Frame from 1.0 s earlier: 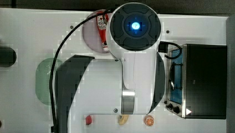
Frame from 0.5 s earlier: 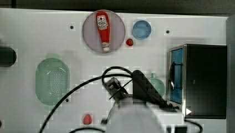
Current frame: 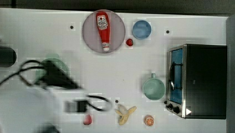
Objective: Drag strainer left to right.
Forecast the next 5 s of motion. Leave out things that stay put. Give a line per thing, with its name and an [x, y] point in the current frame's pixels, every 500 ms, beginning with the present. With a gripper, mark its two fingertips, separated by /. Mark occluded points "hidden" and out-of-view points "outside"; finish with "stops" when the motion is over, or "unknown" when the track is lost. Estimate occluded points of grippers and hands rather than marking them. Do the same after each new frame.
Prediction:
green oval strainer: [52, 82] [52, 82] [52, 82] [52, 82] [52, 82] [55, 82] [68, 82] [83, 80] [101, 80] [112, 81] [123, 82]
gripper: [79, 102]/[59, 83] [47, 105]/[35, 89] [43, 98]/[41, 80] [53, 92]/[54, 76] [60, 94]/[60, 79] [66, 91]/[67, 76] [79, 89]/[79, 74] [96, 87]/[97, 72] [111, 87]/[111, 73] [122, 88]/[122, 73] [133, 90]/[133, 75]

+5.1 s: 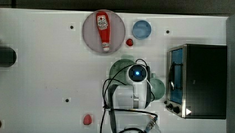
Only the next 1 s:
gripper: [134, 90]/[135, 75] [135, 89]/[134, 74] [127, 88]/[121, 69]

